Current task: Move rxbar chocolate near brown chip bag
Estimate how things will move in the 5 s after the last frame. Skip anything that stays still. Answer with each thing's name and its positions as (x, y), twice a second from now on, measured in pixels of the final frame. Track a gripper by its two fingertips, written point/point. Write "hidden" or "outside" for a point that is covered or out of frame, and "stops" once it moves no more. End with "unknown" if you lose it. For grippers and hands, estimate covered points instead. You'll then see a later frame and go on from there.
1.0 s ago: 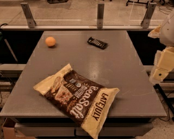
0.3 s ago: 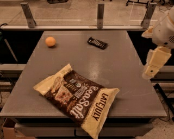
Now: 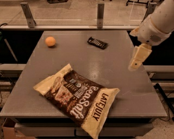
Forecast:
black rxbar chocolate bar: (97, 43) (97, 43) (97, 43) (97, 43) (97, 43) (97, 43) (97, 43) (98, 42) (100, 41) (99, 40) (95, 47)
robot gripper: (131, 69)/(130, 34) (112, 59)/(116, 31) (96, 51)/(106, 29) (94, 50)/(103, 34) (92, 48)/(100, 38) (92, 48)/(98, 38) (94, 45)/(95, 40) (95, 45)/(97, 38) (97, 44)/(98, 35) (96, 43)/(97, 34) (92, 50)/(93, 41)

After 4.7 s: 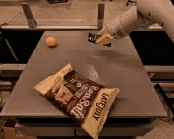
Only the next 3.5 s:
black rxbar chocolate bar: (100, 40) (93, 50) (87, 60) (86, 67) (86, 72) (89, 73) (91, 73) (92, 73)
brown chip bag: (78, 97) (78, 97) (78, 97) (78, 97) (78, 97) (79, 100) stops
robot gripper: (97, 43)/(98, 34) (90, 54)/(90, 44) (85, 64)/(83, 54) (84, 70)/(81, 60) (85, 76)/(81, 66) (91, 82)/(81, 60) (100, 78)/(90, 47) (110, 69)/(104, 32)

